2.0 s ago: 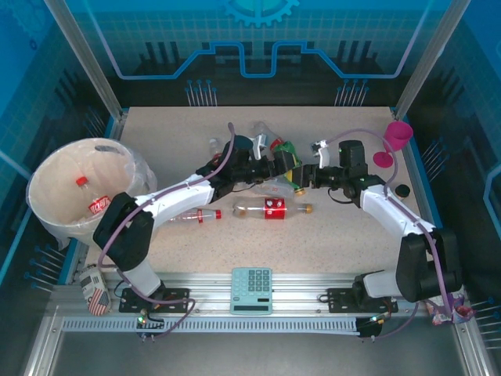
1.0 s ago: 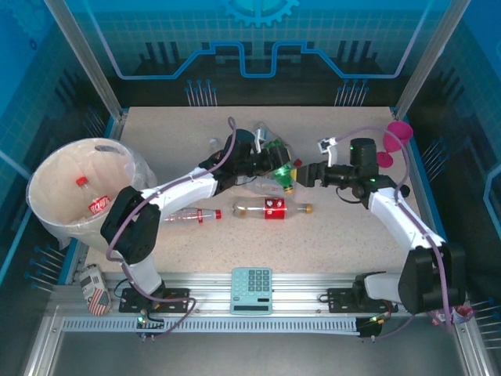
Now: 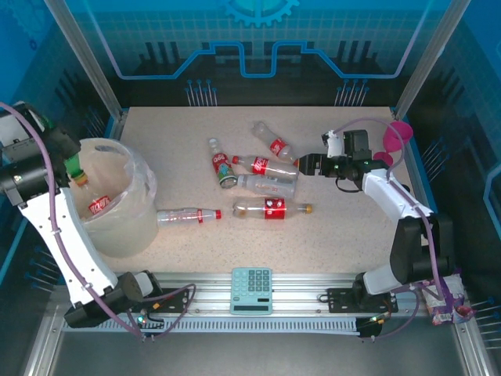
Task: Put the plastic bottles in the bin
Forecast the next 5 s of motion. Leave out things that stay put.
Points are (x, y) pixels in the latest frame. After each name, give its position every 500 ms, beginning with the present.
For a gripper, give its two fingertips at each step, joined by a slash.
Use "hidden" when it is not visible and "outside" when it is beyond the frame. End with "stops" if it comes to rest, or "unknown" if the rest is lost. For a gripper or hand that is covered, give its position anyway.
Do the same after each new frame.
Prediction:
green bottle with yellow cap: (59, 146) hidden hidden (107, 201) stops
clear cola bottle with red cap: (275, 143) (275, 143) (275, 143) (275, 143) (275, 143) (275, 143) (275, 143) (280, 142) (288, 141) (294, 155) (301, 169)
robot's left gripper: (45, 148)/(64, 137) (85, 189)/(100, 179) (99, 204)/(113, 194) (88, 202)/(116, 183) (64, 157)/(98, 138) (175, 157)/(202, 151) (231, 175)/(257, 174) (238, 178)/(264, 177) (240, 180)/(266, 178) (266, 164)/(286, 156) (289, 161)/(306, 152)
robot's right gripper: (300, 164)/(318, 165) (299, 165)/(317, 166) (299, 164)/(317, 165) (299, 164)/(317, 165) (292, 178)/(312, 175) (287, 155)/(306, 152) (278, 148)/(297, 145) (278, 157)/(294, 153) (288, 157)/(301, 155) (313, 161)/(327, 160) (306, 186)/(319, 186)

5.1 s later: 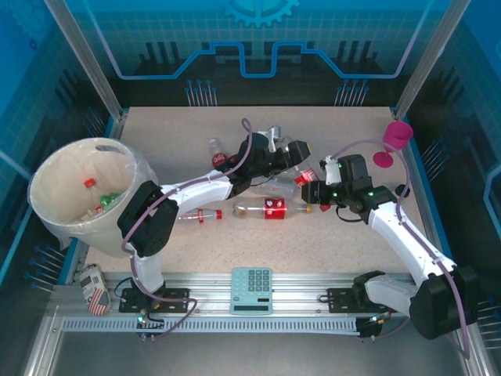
clear cola bottle with red cap: (301, 171) (300, 172) (295, 164) (244, 118) (124, 133) (78, 149) (61, 151) (57, 169) (88, 181) (102, 186) (116, 183)
robot's left gripper: (292, 160)/(309, 150) (294, 158)/(304, 152) (289, 150)/(301, 145) (241, 97)/(253, 93) (75, 108)/(91, 98) (44, 145)/(55, 131) (30, 141)/(37, 126) (22, 158)/(30, 144) (69, 170)/(80, 160) (87, 179)/(101, 169) (104, 184)/(130, 167)
robot's right gripper: (303, 191)/(316, 191) (300, 193)/(314, 193) (305, 182)/(328, 181) (319, 180)/(341, 187) (310, 177)/(331, 185) (307, 170)/(328, 176) (306, 172)/(327, 177) (305, 174)/(326, 180) (300, 173)/(321, 177) stops

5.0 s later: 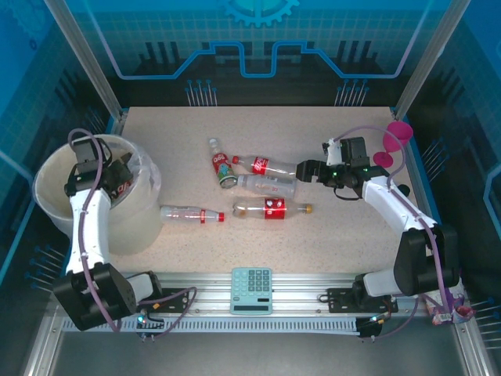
clear cola bottle with red cap: (117, 183) (152, 164) (174, 157) (171, 163) (167, 168) (167, 169) (167, 169) hidden (167, 169) (167, 169) hidden
slim clear bottle with red cap: (192, 215) (215, 213) (228, 217) (229, 218) (229, 219) (232, 216) (251, 188) (270, 172) (277, 173) (279, 174) (272, 160)
white bin with plastic liner: (99, 193) (136, 170) (162, 161) stops
robot's left gripper: (105, 183)/(132, 167) (144, 160)/(170, 148) (169, 148)/(195, 139) (151, 147)/(180, 138) (128, 143)/(160, 133) (140, 144)/(168, 133) (158, 138)/(183, 127) (234, 134)/(258, 129) (267, 159)/(290, 153) (275, 161)/(287, 157) (275, 162)/(285, 159)
robot's right gripper: (298, 172)/(319, 177) (295, 174)/(317, 177) (287, 186)/(310, 182) (240, 227)/(258, 214) (230, 231)/(247, 217) (232, 230)/(244, 220) (242, 206)/(253, 199) (269, 188)/(279, 183) (271, 188)/(281, 183) (273, 187)/(283, 183) (274, 186)/(295, 175)

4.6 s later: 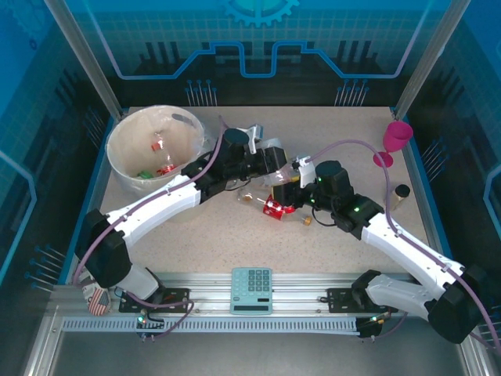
slim clear bottle with red cap: (279, 174) (271, 156) (228, 131) (140, 111) (155, 151) (169, 156) (176, 150) (180, 151) stops
red-label bottle with yellow cap: (273, 206) (273, 206) (273, 206) (273, 206) (273, 206) (273, 206) (273, 206) (273, 206) (272, 205) (271, 203) (272, 190)
robot's left gripper: (275, 162)/(286, 158) (274, 161)/(285, 158) (228, 96)/(237, 93) (117, 99)/(125, 92) (154, 148)/(162, 141) (153, 153)/(174, 137) (141, 140)/(165, 127) (153, 149)/(174, 139) (146, 141)/(173, 130) (142, 140)/(168, 129) (173, 140)/(196, 130)
robot's right gripper: (273, 188)/(284, 183) (281, 183)/(304, 172) (301, 179)/(327, 173) (300, 183)/(326, 176) (299, 184)/(324, 178) (297, 185)/(321, 179) (292, 192)/(317, 183) (285, 201)/(308, 191) (273, 214)/(294, 204) (274, 219)/(288, 212) (274, 208)/(288, 201)

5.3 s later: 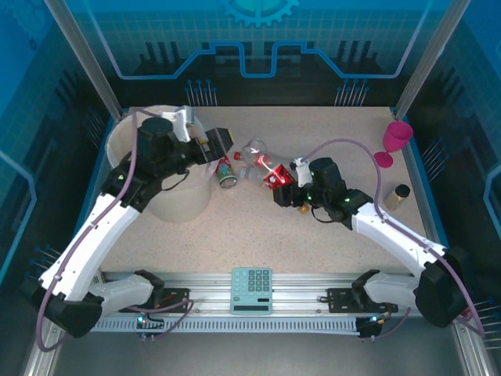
red-label bottle with yellow cap: (275, 174) (277, 168) (277, 168) (276, 169) (265, 164) (184, 119) (151, 114) (152, 135) (152, 152) (152, 155) (146, 157)
robot's left gripper: (207, 143)/(231, 136) (254, 152)/(276, 145) (267, 154)/(280, 149) (266, 154)/(278, 150) (265, 152)/(277, 149) (201, 102)/(212, 96) (100, 99)/(108, 87) (116, 112)/(131, 106) (145, 144)/(160, 141) (140, 150)/(169, 144) (121, 134)/(154, 127)
robot's right gripper: (275, 191)/(289, 187) (273, 186)/(286, 183) (272, 184)/(285, 181) (269, 188)/(289, 181) (289, 177)/(311, 169) (297, 177)/(318, 171) (296, 180)/(317, 174) (295, 181)/(316, 175) stops

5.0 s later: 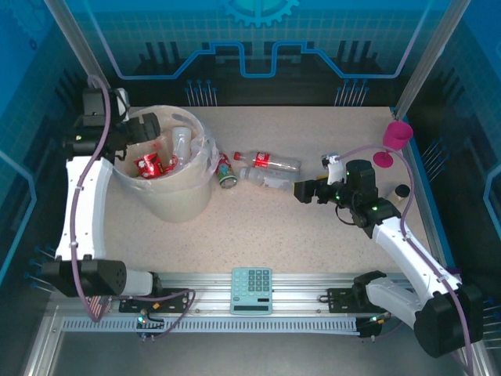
clear bottle with white label: (269, 179) (269, 179) (269, 179) (269, 179) (269, 179) (269, 179) (274, 176) (281, 171) (287, 167) (287, 165) (285, 157)
robot's left gripper: (119, 132)/(152, 125) (136, 142)/(157, 139) (141, 147)/(157, 144) (140, 142)/(165, 137) (154, 151)/(177, 141) (163, 157)/(182, 146) (166, 156)/(185, 145) (190, 151)/(210, 142) (261, 151)/(285, 148) (277, 157)/(294, 155) (277, 153)/(292, 151)
robot's right gripper: (295, 184)/(317, 179) (291, 185)/(312, 180) (286, 188)/(308, 181) (287, 182)/(311, 172) (277, 180)/(292, 164) (277, 192)/(287, 177) (279, 194)/(288, 182) (284, 193)/(297, 183) (284, 188)/(296, 181) (285, 186)/(296, 179) (281, 187)/(302, 174)

